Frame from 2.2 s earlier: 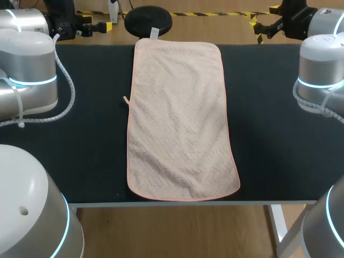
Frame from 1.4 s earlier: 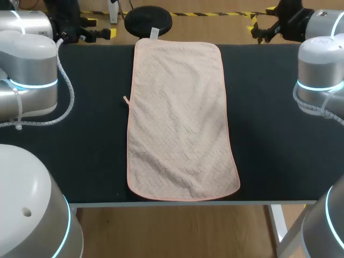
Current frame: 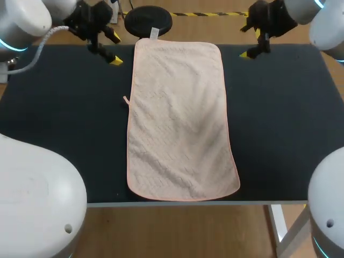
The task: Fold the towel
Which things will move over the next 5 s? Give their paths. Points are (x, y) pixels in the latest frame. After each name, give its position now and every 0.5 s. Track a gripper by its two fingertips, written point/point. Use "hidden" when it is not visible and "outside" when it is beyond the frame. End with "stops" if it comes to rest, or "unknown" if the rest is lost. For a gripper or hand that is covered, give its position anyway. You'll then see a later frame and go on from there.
robot's left gripper: (121, 43)/(122, 62) (138, 64)/(137, 81) (141, 70)/(140, 85) (141, 69)/(140, 84) (143, 73)/(141, 89) (145, 89)/(145, 103) (144, 91)/(144, 105) (145, 94)/(145, 108) (145, 95)/(145, 109) (145, 99)/(145, 103) (145, 102)/(145, 102)
robot's right gripper: (240, 58)/(240, 35) (232, 81)/(229, 59) (229, 85)/(226, 64) (229, 83)/(226, 63) (228, 89)/(226, 69) (221, 102)/(220, 85) (216, 107)/(215, 90) (216, 108)/(214, 92) (216, 111)/(215, 94) (216, 105)/(216, 100) (217, 102)/(217, 102)

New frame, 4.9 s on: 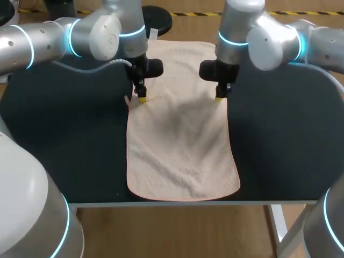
pink towel: (180, 121) (180, 121) (180, 121) (180, 121) (181, 120) (182, 110) (183, 94) (182, 50) (183, 45) (184, 51) (184, 66)
robot's left gripper: (146, 102)/(146, 102) (145, 102)/(145, 103) (145, 103)/(145, 103) (145, 102)/(145, 103) (146, 97)/(146, 97) (145, 79)/(145, 79) (139, 43)/(139, 43) outside outside (145, 7)/(145, 7) (145, 38)/(145, 39)
robot's right gripper: (217, 102)/(217, 102) (217, 106)/(217, 97) (217, 113)/(216, 97) (217, 108)/(216, 103) (220, 100)/(220, 99) (221, 77)/(221, 76) (224, 39)/(223, 39) outside outside (230, 11)/(230, 10) (229, 42)/(229, 41)

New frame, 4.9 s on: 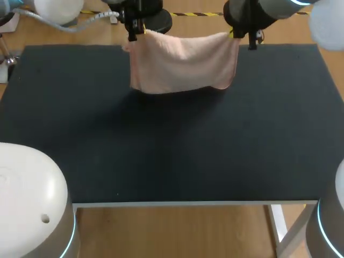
pink towel: (184, 63) (186, 79) (187, 99) (185, 104) (184, 100) stops
robot's left gripper: (145, 33)/(145, 33) (143, 60)/(143, 60) (145, 87)/(145, 87) (147, 92)/(147, 92) (147, 80)/(147, 80) (145, 77)/(145, 78) (146, 75)/(146, 80) (143, 68)/(143, 80) (137, 70)/(133, 86) (129, 73)/(126, 91) (129, 73)/(126, 91)
robot's right gripper: (229, 37)/(229, 37) (236, 62)/(236, 62) (237, 93)/(237, 92) (230, 94)/(230, 93) (225, 81)/(225, 81) (224, 79)/(224, 78) (227, 80)/(227, 78) (225, 86)/(230, 70) (224, 89)/(228, 69) (228, 91)/(229, 72) (228, 90)/(229, 71)

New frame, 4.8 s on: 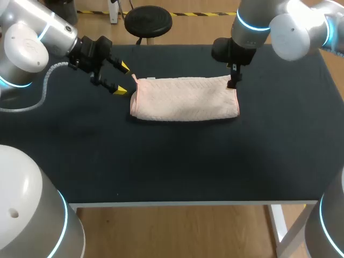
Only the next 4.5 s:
pink towel: (185, 99) (185, 99) (185, 99) (185, 99) (185, 99) (185, 99) (185, 99) (185, 99) (180, 98) (168, 97)
robot's right gripper: (228, 90)/(229, 71) (228, 90)/(229, 71) (224, 85)/(230, 69) (229, 85)/(242, 77) (230, 91)/(244, 94) (227, 90)/(238, 101) (220, 90)/(231, 101) (215, 92)/(225, 100) (208, 85)/(209, 85) (180, 79)/(181, 80)

